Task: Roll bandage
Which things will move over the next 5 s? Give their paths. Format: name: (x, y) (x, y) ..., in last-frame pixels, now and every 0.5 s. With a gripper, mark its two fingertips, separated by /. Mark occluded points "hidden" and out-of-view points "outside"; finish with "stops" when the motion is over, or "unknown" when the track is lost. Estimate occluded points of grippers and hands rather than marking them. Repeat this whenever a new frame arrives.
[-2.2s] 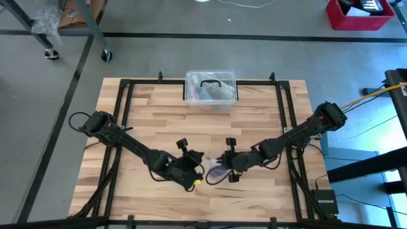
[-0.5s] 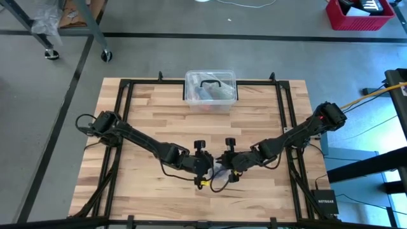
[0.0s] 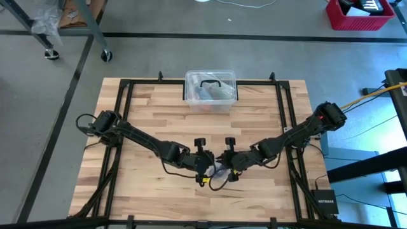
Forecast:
plastic bag with blue bandage: (220, 170) (224, 166) (234, 162) (232, 162) (230, 162) (230, 162) (231, 162) (231, 162) (230, 162) (230, 156) (230, 153)
robot's left gripper: (214, 157)/(214, 157) (210, 152)/(210, 152) (205, 149)/(205, 149) (221, 153)/(222, 157) (222, 152)/(223, 156) (213, 149)/(213, 149) (221, 153)/(221, 154) (228, 151)/(228, 157) (228, 154)/(228, 155) (221, 147)/(221, 147) (217, 146)/(217, 146)
robot's right gripper: (216, 161)/(216, 160) (221, 158)/(221, 157) (235, 156)/(235, 155) (228, 158)/(228, 156) (226, 158)/(226, 157) (232, 157)/(232, 155) (234, 156)/(233, 155) (233, 156)/(233, 155) (232, 156)/(231, 155) (233, 154)/(233, 153) (239, 152)/(239, 150)

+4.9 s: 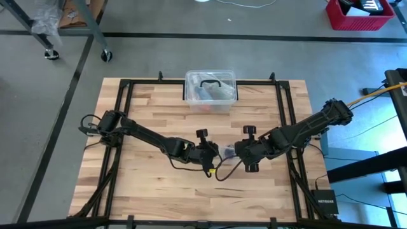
clear plastic box: (211, 92) (211, 92) (211, 92) (211, 92) (209, 93) (207, 93) (208, 93) (210, 93) (213, 92) (214, 89) (218, 87)
robot's left gripper: (216, 144)/(216, 144) (215, 146)/(216, 152) (183, 127)/(185, 133) (174, 95)/(178, 100) (178, 87)/(181, 90) (182, 87)/(185, 90) (182, 87)/(185, 89) (185, 89)/(188, 92) (188, 91)/(191, 94) (188, 89)/(191, 93) (181, 82)/(183, 87)
robot's right gripper: (241, 151)/(241, 150) (236, 147)/(237, 144) (230, 127)/(232, 116) (232, 84)/(238, 76) (237, 89)/(242, 85) (235, 92)/(239, 87) (229, 94)/(233, 91) (230, 92)/(234, 88) (230, 92)/(233, 87) (231, 89)/(231, 88) (230, 93)/(230, 91)

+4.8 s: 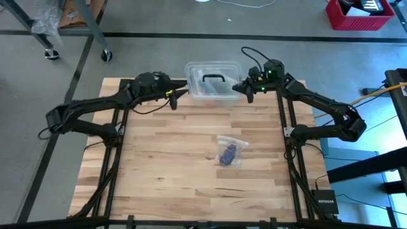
plastic bag with blue bandage: (230, 151) (230, 151) (230, 151) (230, 151) (230, 151) (230, 151) (230, 151) (224, 130) (215, 102) (213, 85) (215, 83)
clear lid with black handle: (214, 80) (199, 104) (185, 133) (183, 140) (189, 141) stops
robot's left gripper: (186, 86)/(188, 91) (174, 78)/(176, 84) (174, 80)/(175, 85) (176, 89)/(177, 94) (175, 91)/(177, 96) stops
robot's right gripper: (232, 87)/(233, 86) (223, 110)/(223, 109) (206, 129)/(205, 127) (202, 138)/(200, 134) (216, 140)/(212, 129) (237, 138)/(236, 128) (232, 141)/(232, 135) (230, 139)/(230, 138) (226, 112)/(226, 111) (218, 72)/(219, 72) (229, 80)/(231, 78)

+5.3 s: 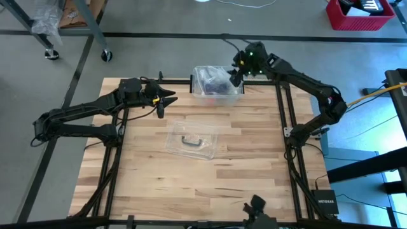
clear lid with black handle: (191, 141) (191, 141) (191, 141) (191, 141) (191, 141) (191, 140) (192, 130) (204, 96) (204, 93) (205, 91) (205, 90)
robot's left gripper: (176, 94)/(178, 98) (176, 94)/(178, 98) (176, 94)/(177, 99) (178, 104)/(180, 109) (188, 146)/(188, 152) (185, 154)/(184, 158) (190, 152)/(190, 153) (197, 120)/(197, 120) stops
robot's right gripper: (228, 72)/(233, 66) (213, 85)/(216, 79) (213, 85)/(216, 79) (219, 89)/(220, 81) (220, 126)/(218, 118) (222, 130)/(220, 122) (229, 127)/(228, 119) (240, 110)/(241, 100) (220, 102)/(221, 93) (206, 104)/(205, 93) (203, 100)/(203, 98)

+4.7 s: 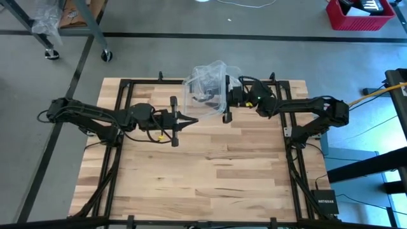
plastic bag with blue bandage: (215, 83) (215, 83) (215, 83) (215, 83) (212, 84) (206, 84) (202, 84) stops
clear plastic box: (218, 87) (218, 87) (218, 87) (218, 87) (215, 87) (208, 87) (204, 87) stops
clear lid with black handle: (205, 90) (212, 84) (230, 71) (236, 68) (225, 71) (214, 72) (208, 72) (206, 72) (205, 71) (205, 76) (204, 80)
robot's left gripper: (199, 121)/(199, 121) (196, 115)/(196, 117) (180, 105)/(182, 112) (180, 104)/(183, 111) (180, 104)/(183, 111) (180, 103)/(183, 110) (178, 103)/(181, 109) (160, 82)/(165, 87) (173, 86)/(176, 91) (179, 87)/(181, 93) (174, 90)/(177, 96)
robot's right gripper: (205, 103)/(205, 93) (206, 98)/(206, 96) (236, 71)/(237, 69) (242, 79)/(242, 77) (231, 79)/(231, 77) (224, 79)/(224, 78) (218, 83)/(218, 81) (221, 81)/(221, 79) (214, 79)/(214, 77) (203, 81)/(203, 79) (203, 85)/(203, 84)

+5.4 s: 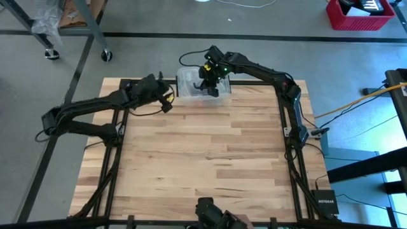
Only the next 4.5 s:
robot's left gripper: (169, 87)/(172, 92) (171, 87)/(175, 93) (181, 88)/(184, 94) (197, 85)/(200, 90) (192, 86)/(194, 91) (202, 77)/(205, 82) (203, 81)/(206, 85) (203, 82)/(206, 87) (204, 84)/(206, 88) (206, 84)/(209, 89)
robot's right gripper: (201, 88)/(201, 87) (201, 87)/(201, 85) (207, 82)/(208, 76) (232, 76)/(234, 70) (239, 83)/(242, 79) (228, 92)/(230, 88) (223, 90)/(225, 85) (221, 86)/(223, 81) (214, 87)/(216, 82) (226, 83)/(229, 77)

